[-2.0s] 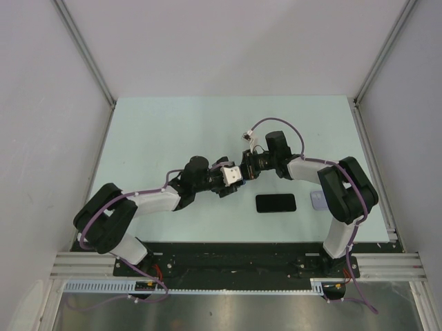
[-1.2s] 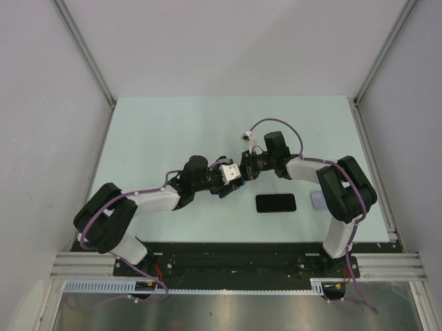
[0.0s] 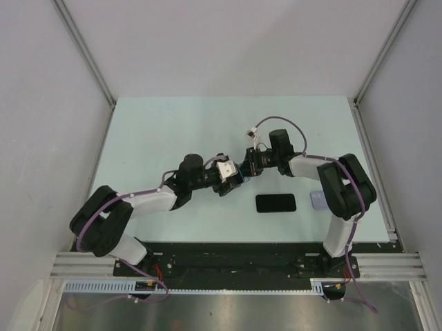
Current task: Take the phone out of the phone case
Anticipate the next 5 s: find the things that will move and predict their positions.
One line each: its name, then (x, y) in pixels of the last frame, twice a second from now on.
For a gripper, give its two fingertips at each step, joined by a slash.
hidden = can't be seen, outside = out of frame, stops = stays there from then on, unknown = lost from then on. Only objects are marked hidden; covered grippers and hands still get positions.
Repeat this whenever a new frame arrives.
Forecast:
black phone with blue edge: (233, 177) (229, 181) (229, 182) (230, 183) stops
light blue phone case: (238, 174) (244, 170) (244, 170) (265, 160) (292, 148) (317, 139) (327, 140) (328, 142) (327, 142) (325, 140) (323, 139)
robot's left gripper: (234, 166)/(240, 184) (237, 176)/(237, 176) (238, 176)/(238, 177) (238, 182)/(238, 182) stops
robot's right gripper: (235, 175)/(235, 175) (245, 167)/(246, 167) (244, 168)/(245, 168) (256, 159)/(257, 159) (285, 145)/(286, 145) (322, 138)/(323, 139) (332, 139)/(334, 140) (334, 143)/(338, 146) (332, 143)/(339, 150) (327, 139)/(334, 146) (324, 137)/(331, 144)

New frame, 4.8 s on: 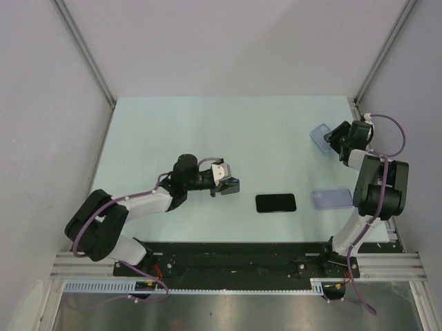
light blue phone case: (323, 139) (322, 140) (320, 143) (317, 146) (315, 147) (316, 147) (316, 147) (315, 145) (318, 137) (321, 132) (324, 130)
robot's right gripper: (325, 136)/(332, 143) (322, 139)/(330, 147) (320, 147)/(328, 154) (323, 151)/(325, 153) (321, 147)/(326, 149) (320, 142)/(326, 144) (321, 151)/(328, 152) (325, 151)/(325, 151) (329, 138)/(329, 138) (332, 134)/(332, 134) (331, 133)/(339, 133)

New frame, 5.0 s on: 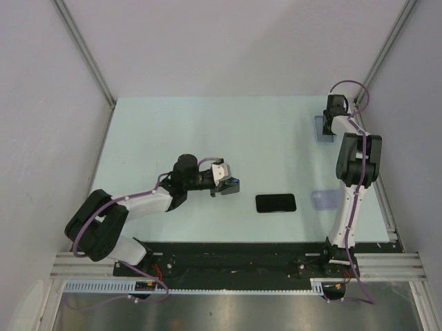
black phone with blue edge: (230, 186) (230, 186) (228, 185) (227, 184) (228, 182) (228, 181) (230, 180) (229, 179) (230, 177) (240, 165) (257, 146)
robot's left gripper: (238, 182)/(238, 183) (238, 183)/(238, 183) (232, 178)/(232, 178) (233, 177)/(233, 177) (233, 173)/(233, 173) (234, 172)/(234, 172) (234, 170)/(234, 170) (233, 167)/(233, 168) (232, 157)/(236, 175) (227, 151)/(234, 169) (226, 150)/(234, 169)
robot's right gripper: (331, 133)/(339, 133) (315, 124)/(325, 123) (277, 143)/(283, 139) (256, 172)/(255, 163) (247, 188)/(244, 180) (239, 187)/(237, 179) (234, 185)/(232, 180) (230, 181)/(230, 181) (230, 181)/(230, 181) (239, 168)/(239, 168) (258, 148)/(259, 148)

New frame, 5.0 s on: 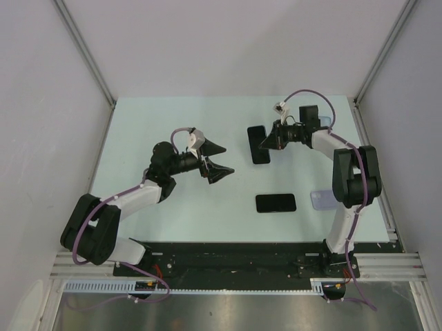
black phone with blue edge: (258, 145) (280, 136) (289, 132) (293, 129) (294, 128) (294, 128) (294, 128) (294, 129) (294, 129) stops
robot's right gripper: (260, 146)/(260, 146) (282, 138)/(282, 138) (294, 133)/(294, 133) (294, 129)/(295, 129) (295, 130)/(295, 130) (295, 130)/(295, 130) (295, 130)/(295, 130) (294, 130)/(295, 130) (292, 130)/(295, 131) (293, 130)/(298, 131) (294, 133)/(300, 133)

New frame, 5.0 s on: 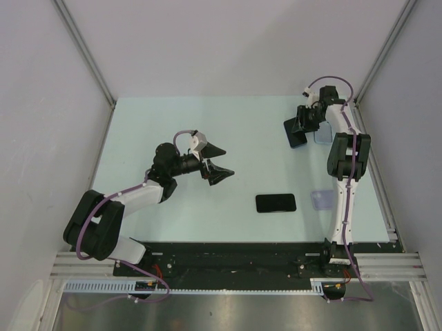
robot's left gripper: (226, 153)/(234, 171) (226, 154)/(233, 172) (226, 154)/(233, 172) (226, 154)/(234, 173) (226, 154)/(234, 173) (225, 154)/(233, 173) (225, 154)/(233, 173) (225, 154)/(233, 173) (218, 148)/(227, 167) (198, 142)/(211, 159) (157, 131)/(179, 144)
robot's right gripper: (294, 133)/(301, 133) (293, 134)/(302, 134) (293, 135)/(302, 135) (292, 139)/(302, 140) (291, 142)/(301, 142) (294, 143)/(304, 144) (304, 143)/(314, 145) (310, 144)/(322, 145) (294, 149)/(311, 150) (307, 144)/(327, 144) (319, 143)/(345, 139)

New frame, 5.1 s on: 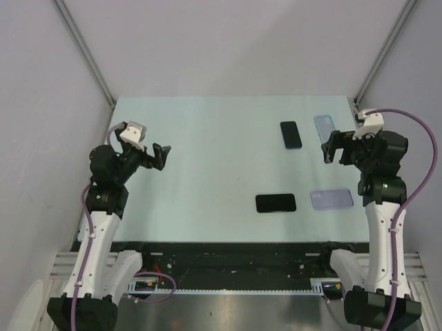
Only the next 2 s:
robot's left gripper: (146, 135)/(170, 146) (134, 145)/(160, 154) (134, 148)/(160, 156) stops
robot's right gripper: (323, 145)/(350, 141) (334, 147)/(364, 147) (336, 145)/(366, 146) (338, 144)/(368, 146) (340, 144)/(370, 146)

